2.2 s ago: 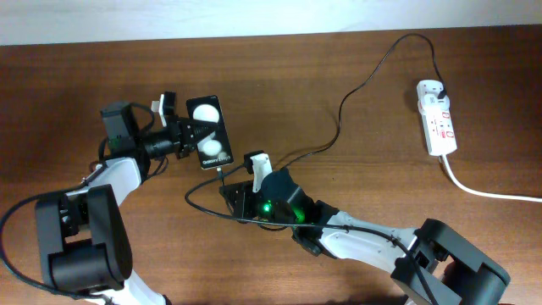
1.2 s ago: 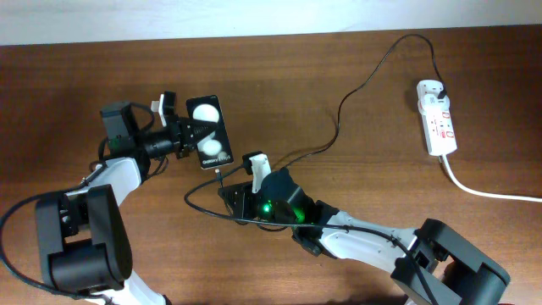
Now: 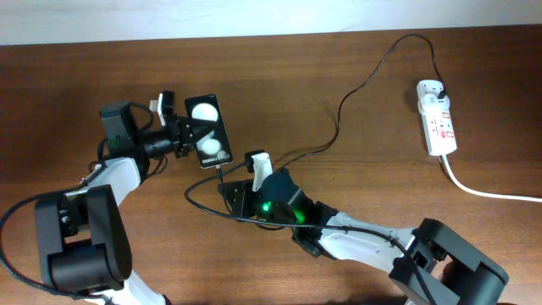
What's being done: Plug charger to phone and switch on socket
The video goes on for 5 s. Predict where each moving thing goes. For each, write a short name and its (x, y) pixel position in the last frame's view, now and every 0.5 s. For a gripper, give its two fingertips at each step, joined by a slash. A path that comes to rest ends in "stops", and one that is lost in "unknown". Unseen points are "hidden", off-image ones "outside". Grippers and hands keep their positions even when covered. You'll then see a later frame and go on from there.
black smartphone: (209, 131) (207, 130) (209, 129) (209, 129) (213, 132) (215, 132) (214, 145) (225, 156) stops
robot's left gripper: (216, 127)/(216, 126) (215, 125)/(215, 125) (216, 124)/(216, 124) (216, 124)/(217, 124) (221, 128)/(221, 127) (221, 127)/(221, 127) (221, 142)/(221, 142) (226, 153)/(231, 151) (218, 157)/(239, 144) stops
robot's right gripper: (221, 186)/(221, 185) (221, 181)/(221, 180) (222, 179)/(222, 179) (222, 179)/(223, 179) (216, 184)/(247, 179) (262, 175)/(289, 175) (270, 185)/(300, 187) stops

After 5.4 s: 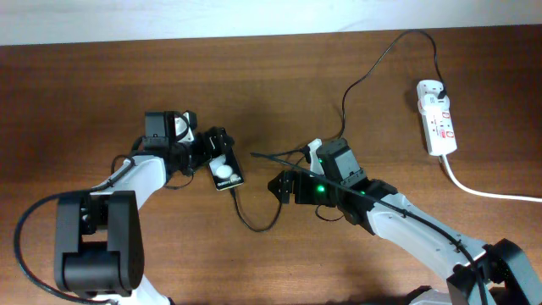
black smartphone: (223, 159) (229, 159) (229, 159) (229, 159) (229, 158) (229, 158) (229, 158) (230, 158) (236, 157) stops
robot's left gripper: (209, 158)/(233, 141) (216, 157)/(243, 142) (216, 157)/(242, 142) (213, 155)/(240, 141) (216, 150)/(238, 139) (213, 147)/(215, 147) (210, 150)/(210, 150) (207, 149)/(209, 149) (218, 149)/(221, 147) (210, 149)/(211, 149) (191, 152)/(213, 133)

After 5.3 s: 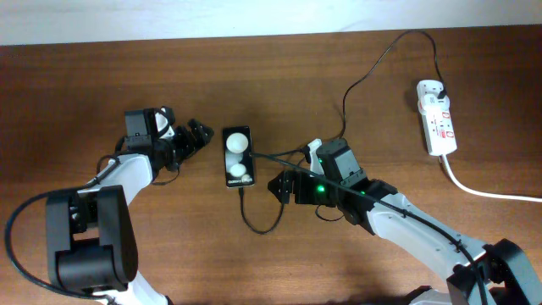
robot's right gripper: (270, 185)/(300, 187) (273, 189)/(304, 191) (294, 189)/(329, 193) (298, 194)/(333, 199) (303, 174)/(343, 177) (304, 174)/(345, 177) (307, 172)/(349, 175) (324, 169)/(366, 176) (370, 148)/(409, 166) (414, 130)/(444, 159) (453, 109)/(479, 141)

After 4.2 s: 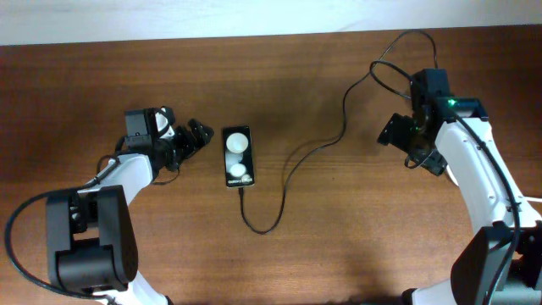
robot's right gripper: (389, 142)/(426, 163) (442, 115)/(472, 149) (454, 110)/(479, 140) (449, 113)/(472, 141) (446, 113)/(467, 143) (442, 116)/(463, 145) (449, 125)/(470, 155) (448, 113)/(472, 141) (445, 114)/(469, 142) (437, 119)/(462, 146) (423, 126)/(455, 145)

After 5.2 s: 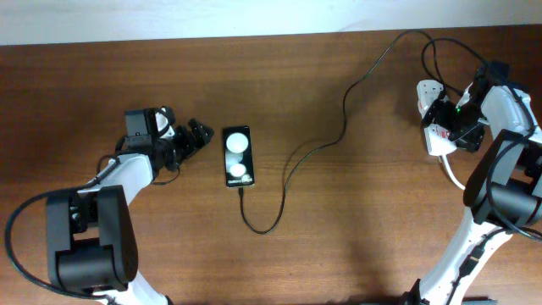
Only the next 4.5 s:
robot's left gripper: (190, 152)/(213, 132) (190, 152)/(213, 132) (190, 152)/(213, 132) (190, 152)/(213, 132) (177, 129)/(203, 111) (168, 153)/(200, 132) (178, 149)/(216, 138) (184, 141)/(223, 138) (195, 128)/(234, 134) (204, 150)/(241, 160)

